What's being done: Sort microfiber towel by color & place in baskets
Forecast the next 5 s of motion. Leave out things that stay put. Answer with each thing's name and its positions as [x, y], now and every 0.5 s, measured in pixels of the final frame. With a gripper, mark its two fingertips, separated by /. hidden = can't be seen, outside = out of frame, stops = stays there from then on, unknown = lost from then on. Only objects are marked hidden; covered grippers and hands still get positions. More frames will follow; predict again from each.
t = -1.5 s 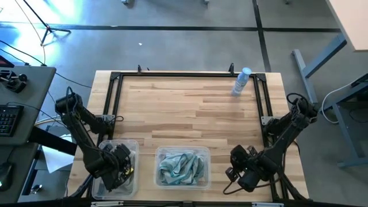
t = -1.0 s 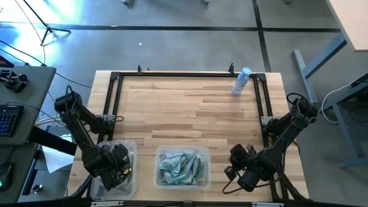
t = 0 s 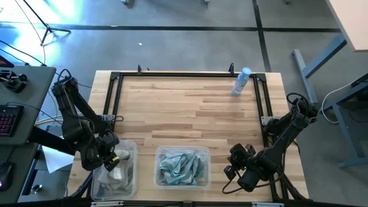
robot's left gripper: [114, 158]/[117, 162] [115, 159]/[118, 163] [113, 162]/[117, 168] [108, 160]/[113, 165] [117, 159]/[120, 163] [119, 163]/[123, 170] [116, 164]/[120, 171] [112, 144]/[117, 151] [137, 121]/[139, 126] [154, 118]/[154, 118] [152, 116]/[152, 116]
robot's right gripper: [228, 159]/[228, 159] [228, 158]/[228, 158] [228, 157]/[228, 157] [228, 157]/[228, 157] [228, 157]/[228, 157] [229, 156]/[229, 156] [229, 155]/[229, 155] [232, 152]/[232, 152] [225, 138]/[225, 138] [218, 131]/[218, 131] [217, 129]/[217, 129]

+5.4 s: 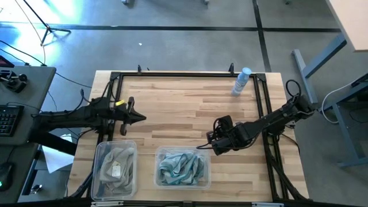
robot's right gripper: [217, 129]/[217, 129] [219, 129]/[219, 129] [224, 131]/[224, 131] [227, 122]/[227, 122] [228, 121]/[228, 121] [224, 127]/[224, 127] [226, 123]/[226, 123] [229, 120]/[229, 120] stops

